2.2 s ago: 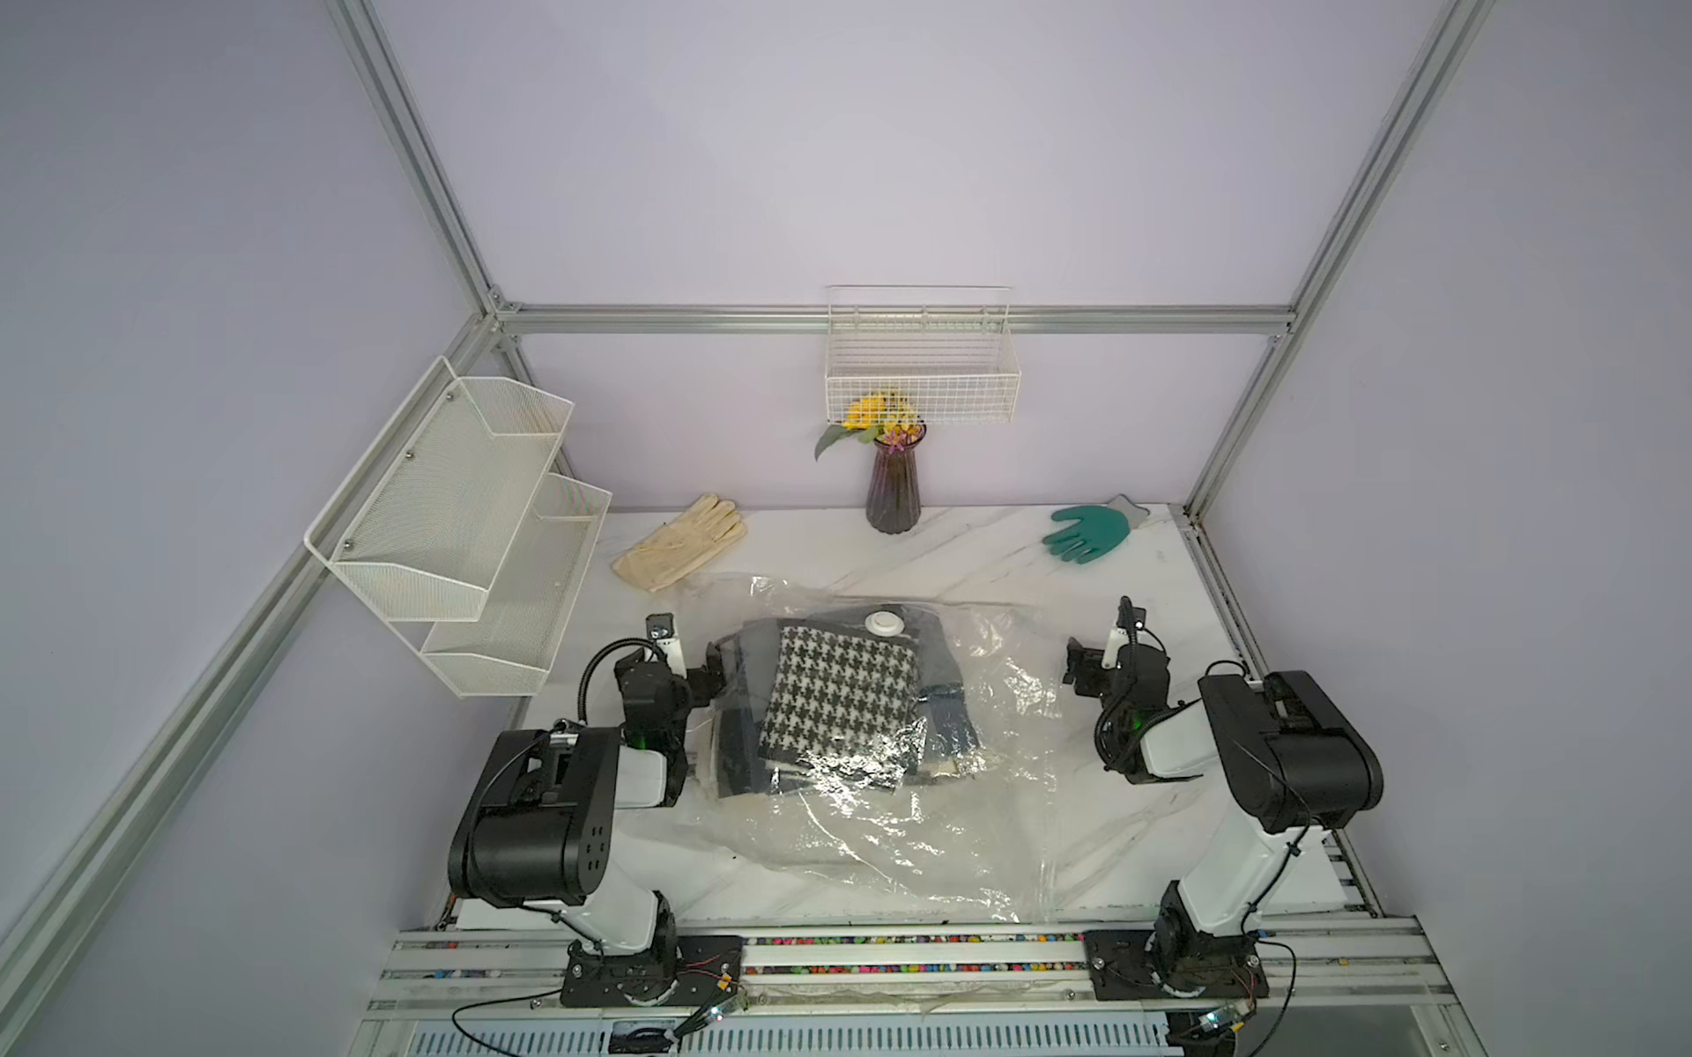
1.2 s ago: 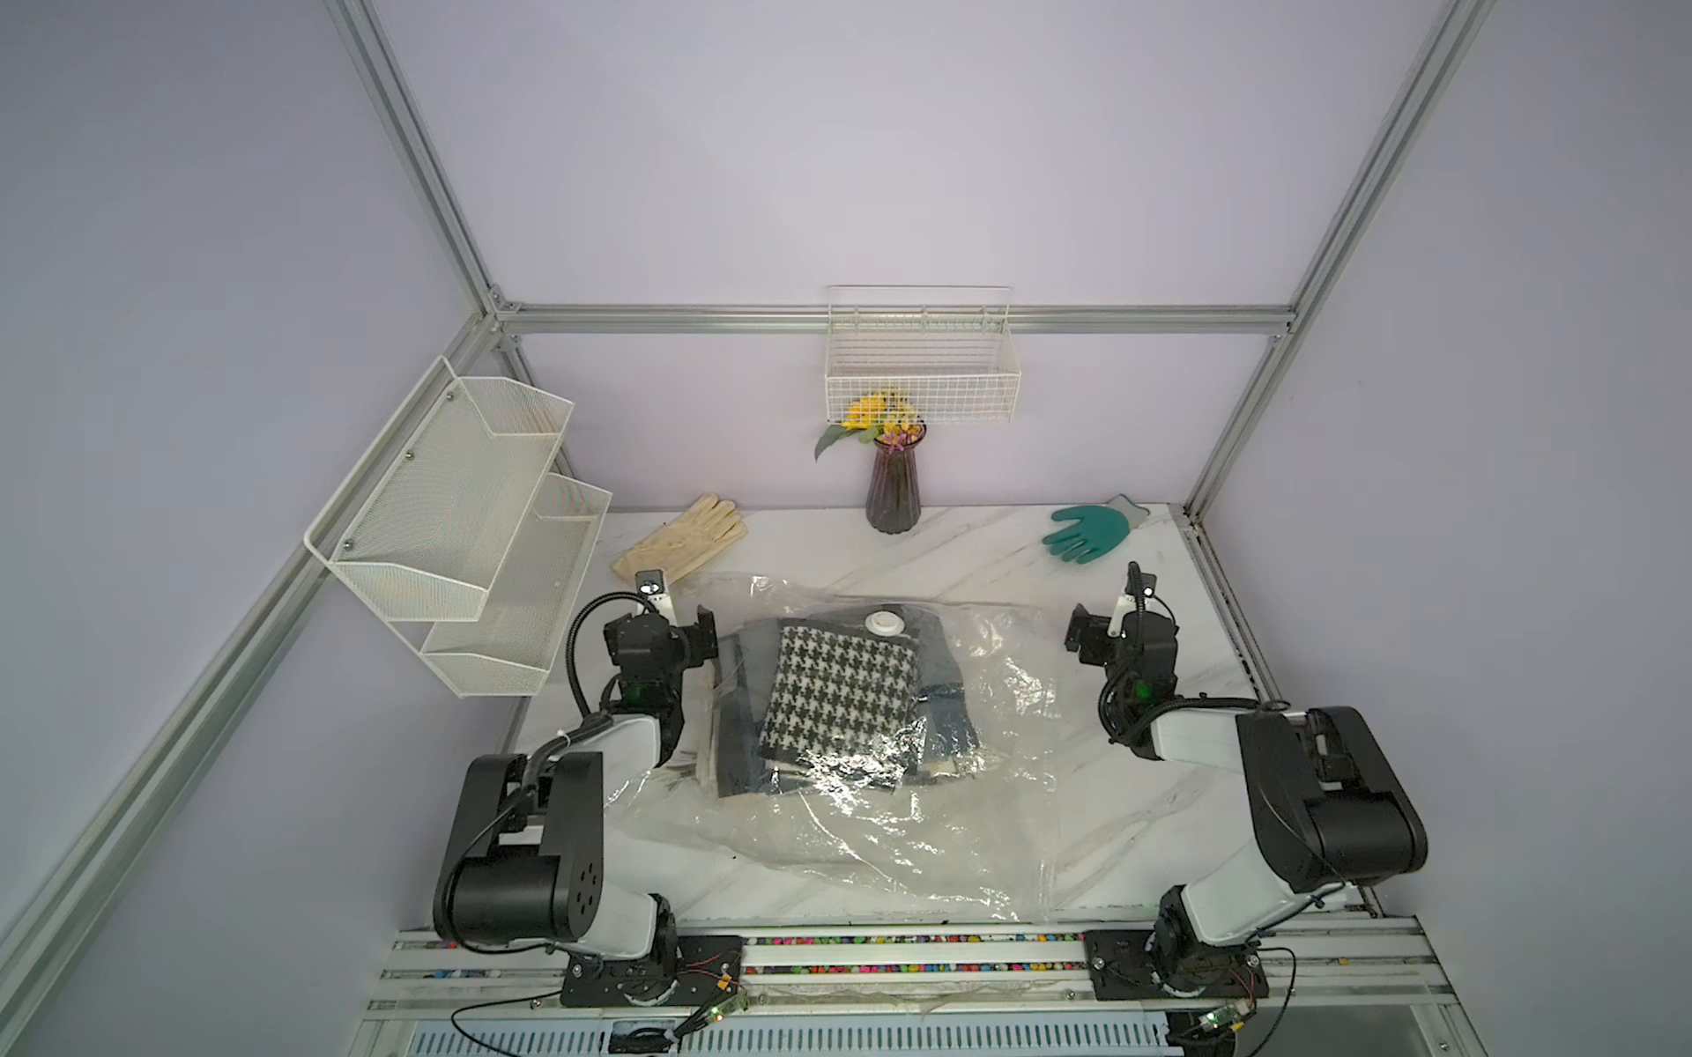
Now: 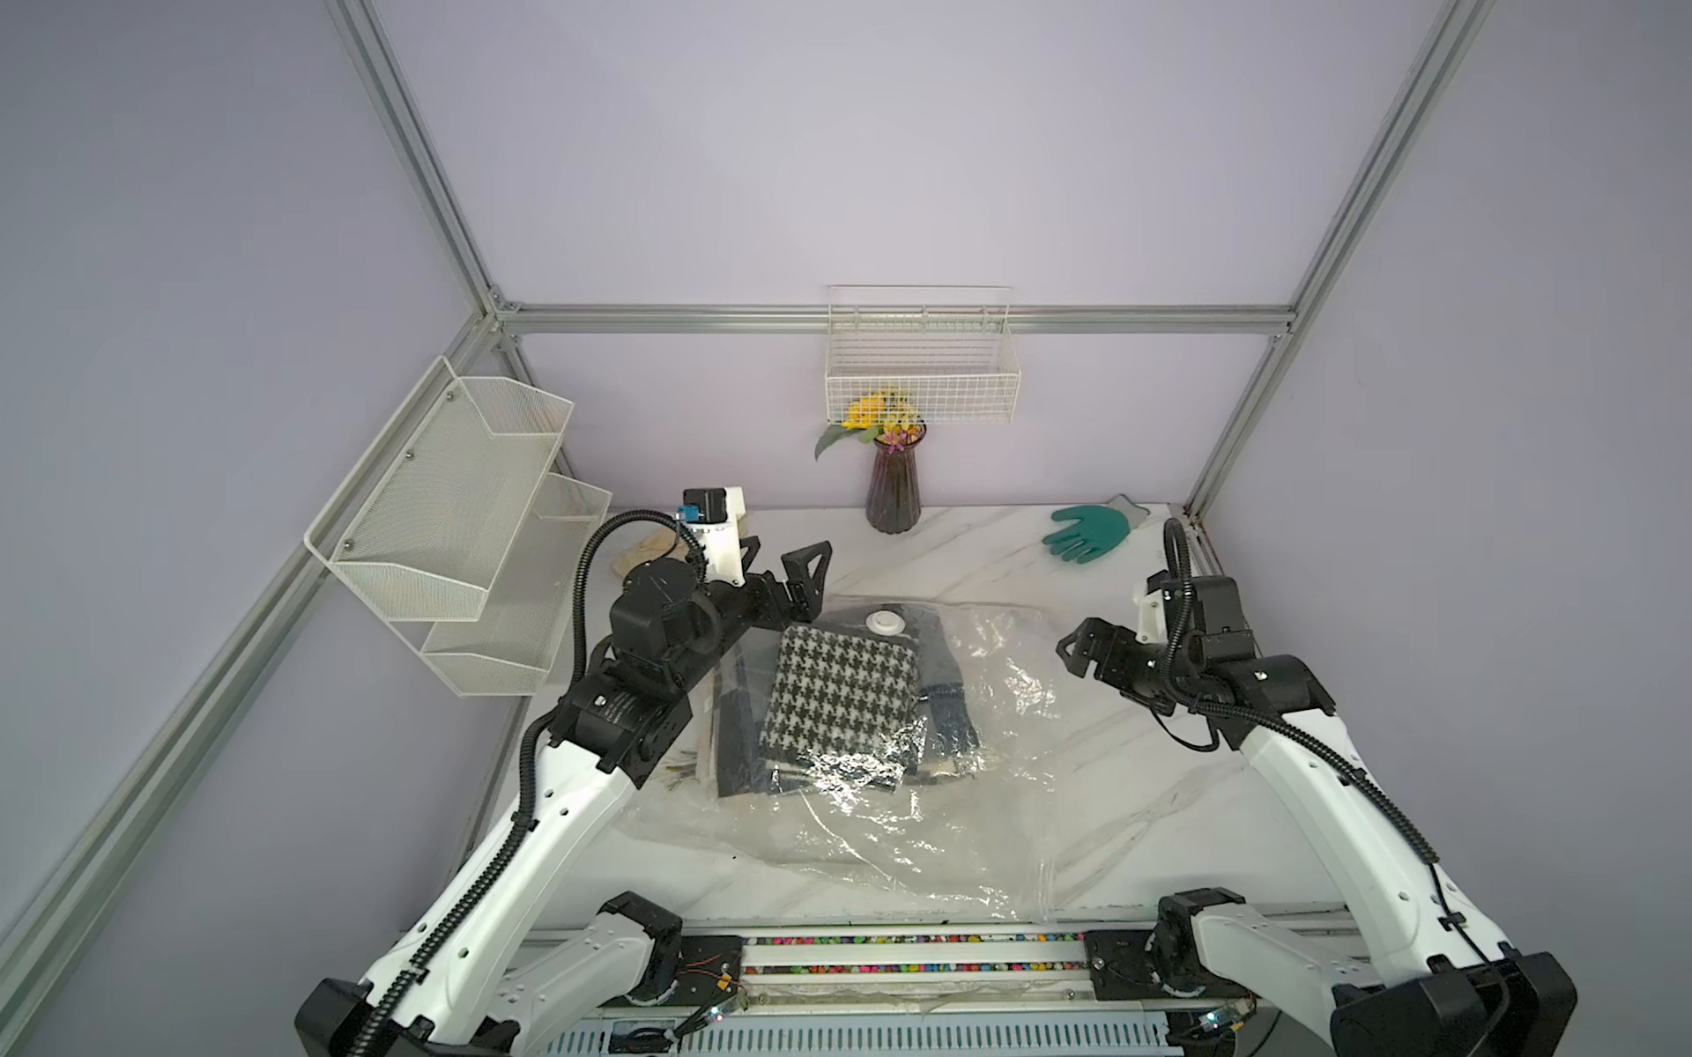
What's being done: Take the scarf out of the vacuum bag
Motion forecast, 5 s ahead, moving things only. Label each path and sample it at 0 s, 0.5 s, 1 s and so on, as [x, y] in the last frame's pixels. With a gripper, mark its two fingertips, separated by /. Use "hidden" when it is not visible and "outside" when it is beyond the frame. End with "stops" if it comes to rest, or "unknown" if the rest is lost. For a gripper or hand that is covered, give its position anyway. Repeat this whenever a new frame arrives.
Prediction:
clear plastic vacuum bag: [846, 740] [846, 740] [845, 739] [839, 736] [828, 731] [817, 727] [813, 727] [812, 727] [810, 724] [806, 715] [809, 709]
robot's left gripper: [759, 540]/[825, 545] [869, 606]/[935, 637] [900, 688]/[967, 735] [904, 703]/[972, 756] [974, 739]/[1033, 781] [1001, 739]/[1067, 773] [986, 735]/[1050, 762] [1004, 736]/[1014, 740] [991, 739]/[992, 740] [926, 723]/[927, 723] [913, 707]/[914, 708]
robot's right gripper: [1060, 647]/[1117, 675] [1031, 680]/[1075, 707] [1022, 675]/[1054, 694] [1011, 650]/[1028, 658] [976, 643]/[991, 649] [961, 631]/[971, 635] [956, 631]/[961, 634] [956, 637]/[961, 640] [978, 601]/[1017, 630] [1023, 617]/[1053, 653] [1004, 670]/[1021, 696]

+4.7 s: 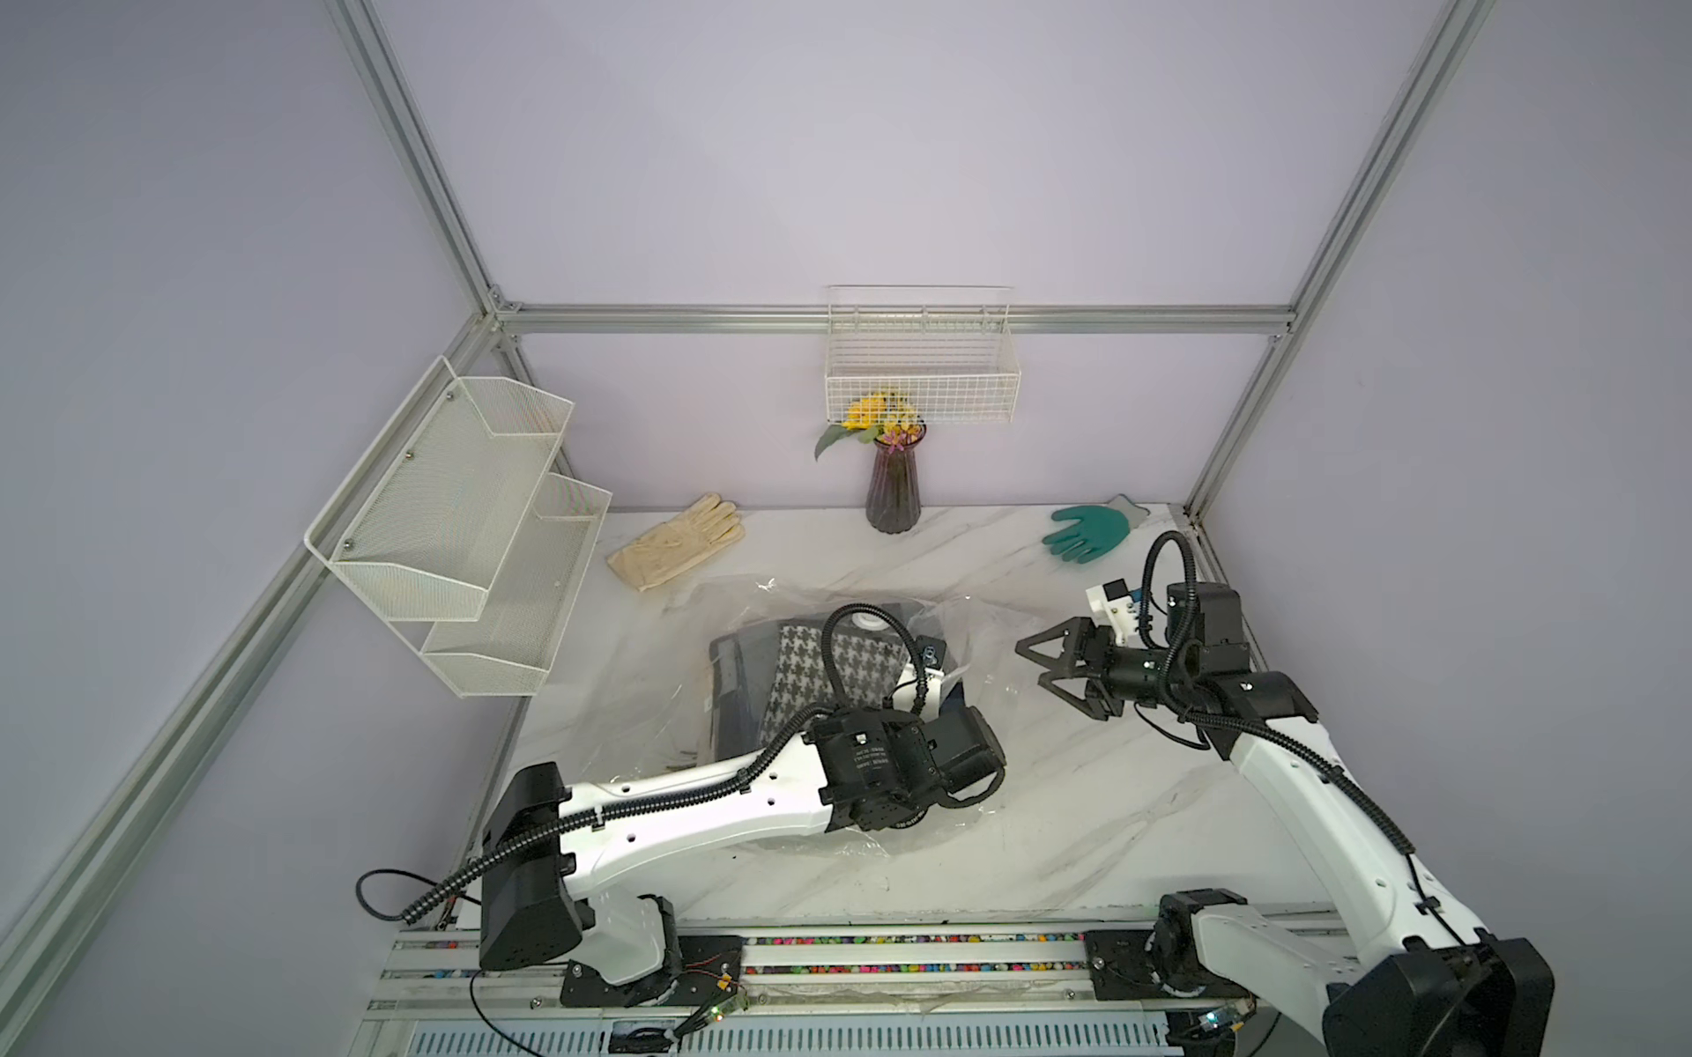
robot's left gripper: [909, 715]/[910, 715] [931, 693]/[932, 693] [945, 688]/[947, 689] [955, 707]/[956, 707] [948, 705]/[950, 706] [925, 708]/[926, 709] [907, 712]/[909, 713] [893, 705]/[894, 706] [891, 704]/[892, 704] [888, 703]/[889, 703] [860, 719]/[861, 719]
robot's right gripper: [1019, 646]/[1040, 679] [984, 690]/[1001, 713] [953, 692]/[968, 712] [919, 703]/[937, 721] [898, 700]/[918, 716] [876, 701]/[895, 713] [876, 700]/[884, 705] [873, 691]/[881, 697] [873, 697]/[884, 704] [882, 696]/[899, 702] [892, 686]/[913, 694]

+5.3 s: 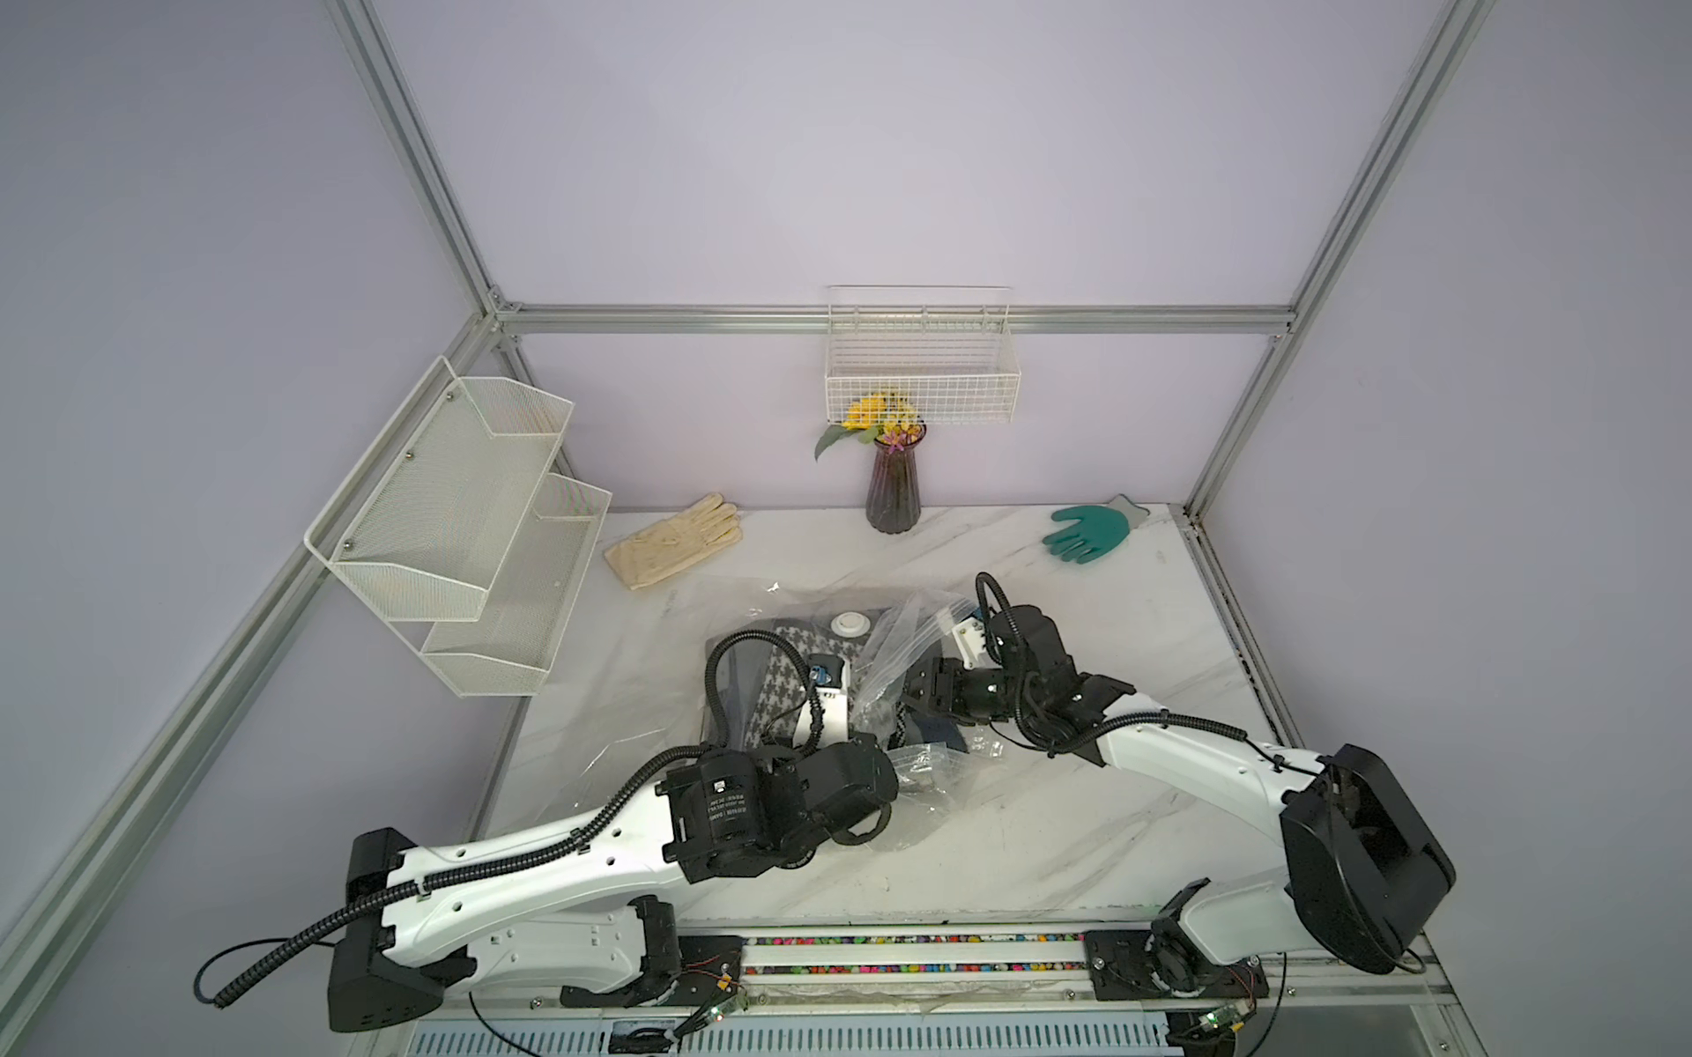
black and white houndstooth scarf: [830, 695] [830, 695] [829, 695] [828, 695] [828, 695] [833, 693] [851, 687] [883, 684] [938, 683] [994, 686] [1052, 692]
robot's left gripper: [851, 731]/[852, 731] [835, 750]/[836, 750] [804, 757]/[805, 757] [789, 756]/[791, 756] [787, 756]/[788, 756] [785, 755]/[787, 755] [778, 743]/[779, 743] [794, 735]/[795, 735] [815, 695]/[816, 695] [815, 683]/[816, 683] [810, 672]/[811, 672]
robot's right gripper: [890, 687]/[914, 695] [888, 687]/[910, 695] [875, 672]/[895, 680] [877, 670]/[899, 679] [873, 670]/[887, 677] [878, 670]/[880, 672] [896, 659]/[898, 660] [929, 655]/[931, 656] [978, 639]/[982, 640] [1047, 642]/[1051, 644] [1114, 660]/[1118, 662]

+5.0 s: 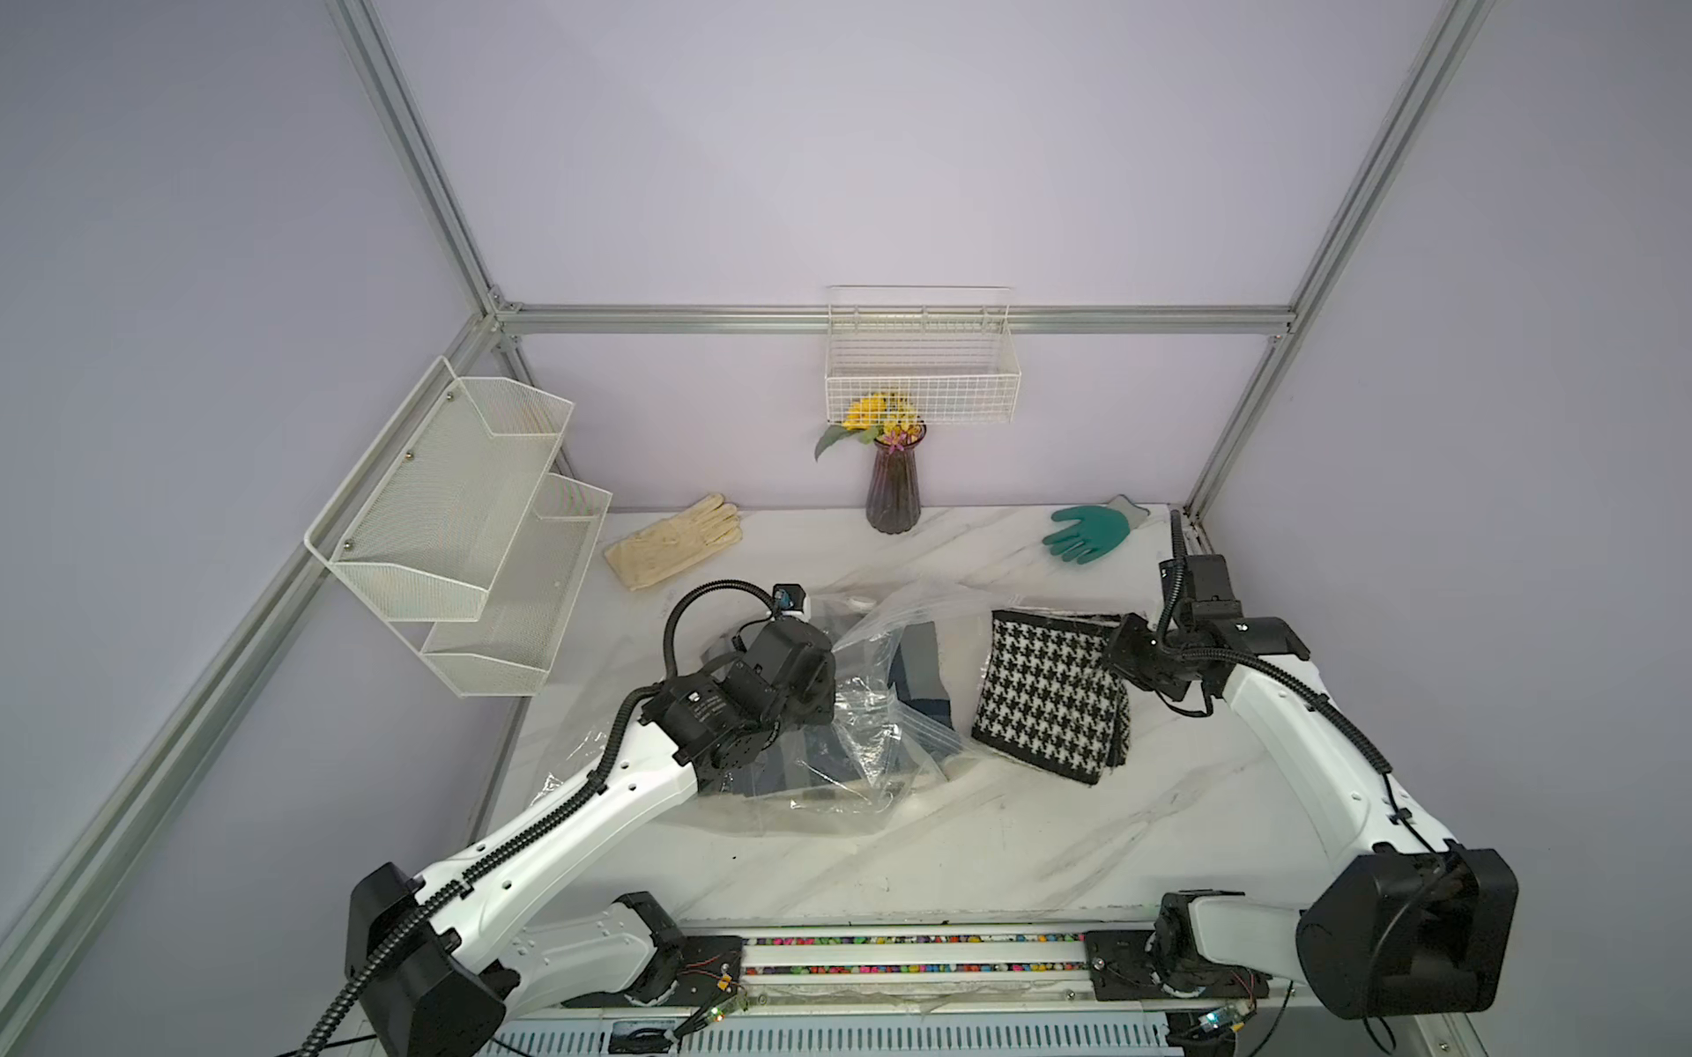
black and white houndstooth scarf: [1052, 692] [1079, 687] [1097, 674] [1110, 640] [1124, 606] [1123, 582] [1117, 568] stops
robot's left gripper: [810, 672]/[811, 672] [792, 664]/[793, 664] [789, 663]/[791, 663] [790, 662]/[791, 662] [799, 651]/[800, 651] [803, 643]/[804, 643] [802, 641]/[803, 642] [805, 640]/[806, 640] [813, 633]/[815, 633] [816, 632]/[818, 632] [842, 633]/[843, 633]
robot's right gripper: [1114, 660]/[1118, 662] [1144, 671]/[1148, 674] [1163, 686]/[1164, 690] [1172, 666]/[1171, 670] [1179, 630]/[1177, 633] [1169, 591]/[1167, 594] [1179, 562]/[1160, 613] [1193, 560]/[1192, 620] [1100, 598]/[1130, 653] [974, 622]/[1010, 656] [933, 680]/[968, 700]

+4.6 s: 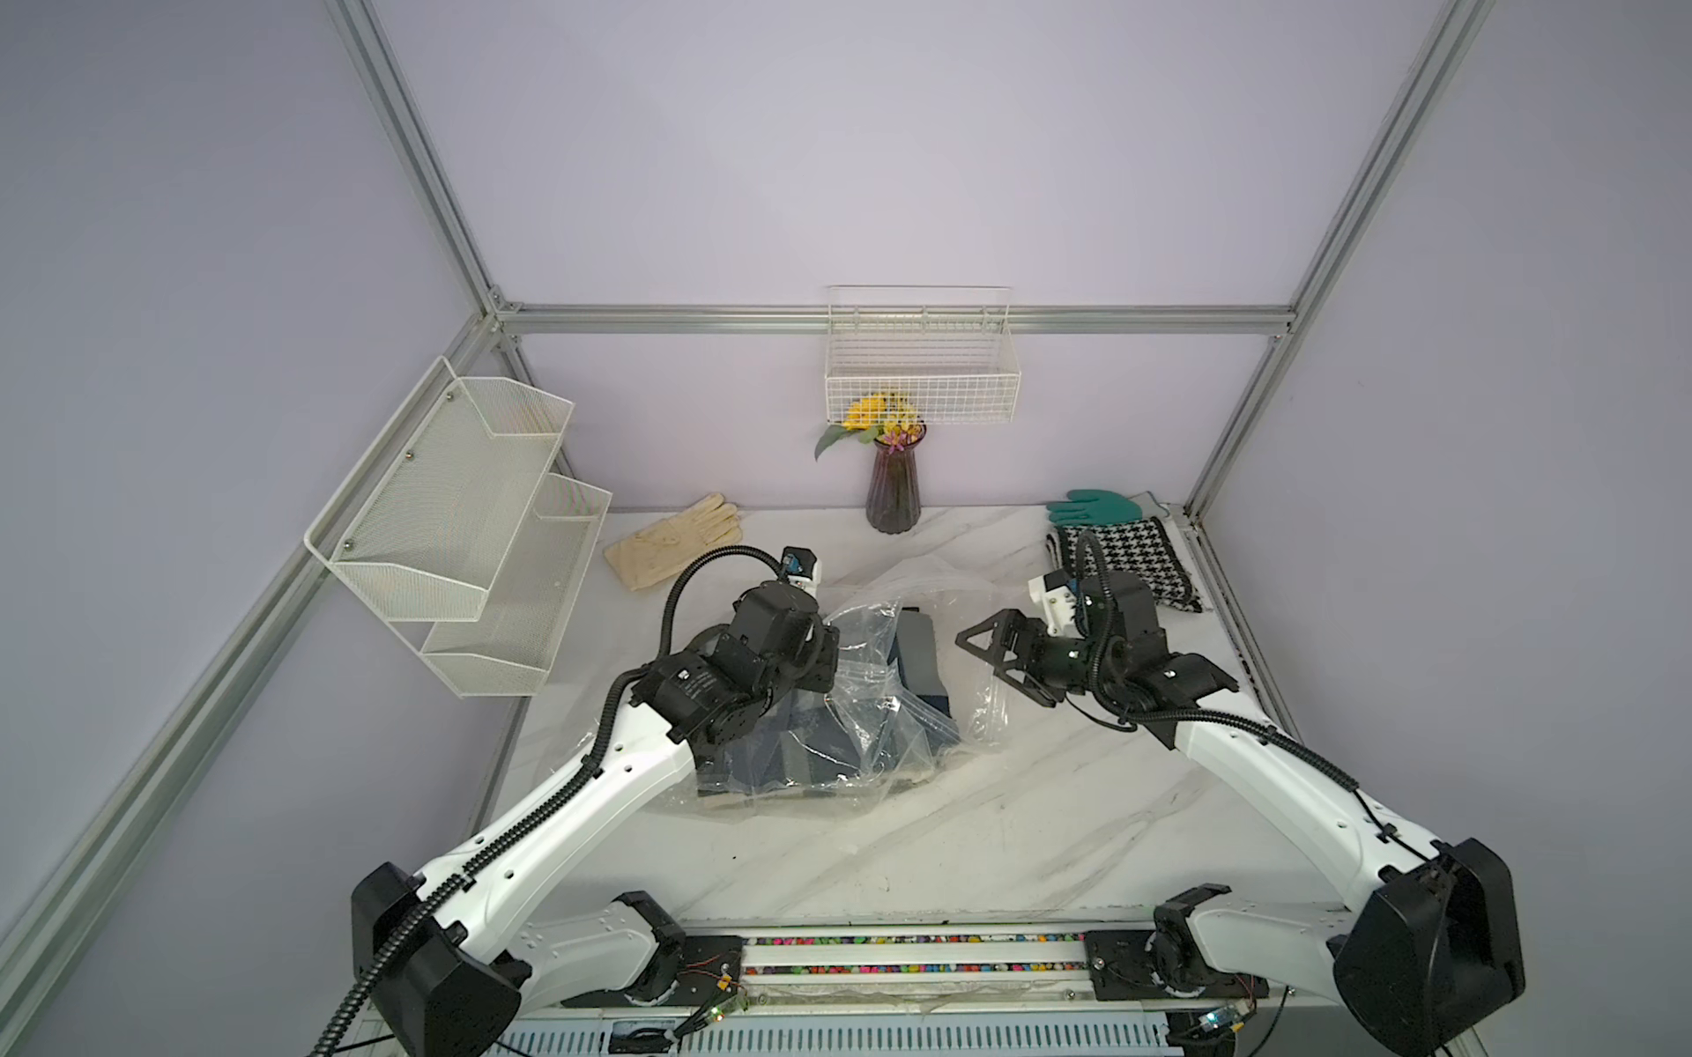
robot's left gripper: [818, 632]/[819, 632] [847, 637]/[848, 637] [855, 652]/[857, 653] [848, 677]/[850, 678] [840, 683]/[841, 683] [839, 682]/[840, 682] [841, 680]/[842, 680] [848, 669]/[849, 670] [847, 669]/[848, 669] [833, 659]/[834, 660] [824, 656]/[825, 656]
robot's right gripper: [958, 639]/[994, 670] [932, 689]/[967, 708] [918, 692]/[950, 709] [904, 689]/[931, 701] [891, 678]/[907, 684] [915, 676]/[945, 683] [911, 645]/[944, 653] [896, 627]/[929, 635] [910, 624]/[915, 625] [905, 613]/[908, 613] [889, 636]/[891, 635]

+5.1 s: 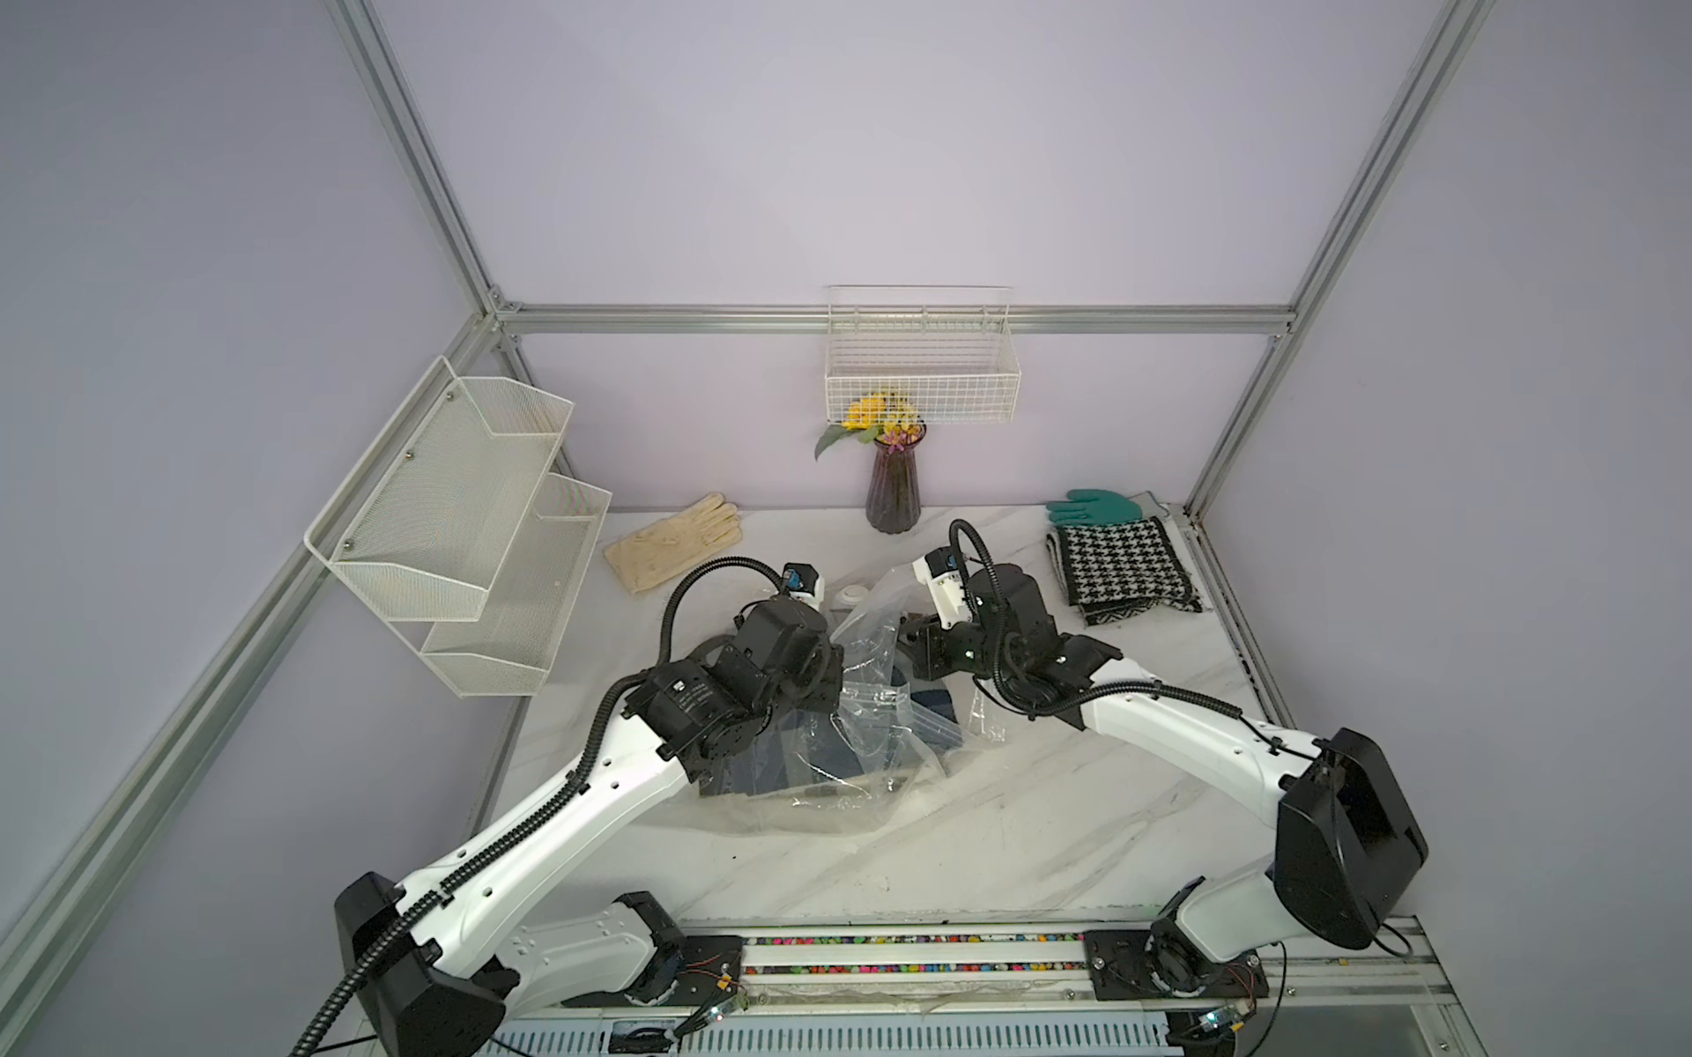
blue and grey plaid scarf: [843, 692] [843, 692] [843, 690] [843, 690] [843, 690] [844, 690] [850, 690] [886, 682] [933, 674] [989, 669] [1037, 669]
robot's right gripper: [891, 637]/[893, 636] [894, 630]/[921, 626] [911, 612]/[951, 612] [894, 627]/[922, 626] [905, 619]/[910, 619] [902, 624]/[905, 623] [919, 630]/[924, 628] [969, 616]/[973, 616] [1026, 612]/[1031, 613] [1087, 617]/[1092, 618] [1135, 603]/[1140, 605]

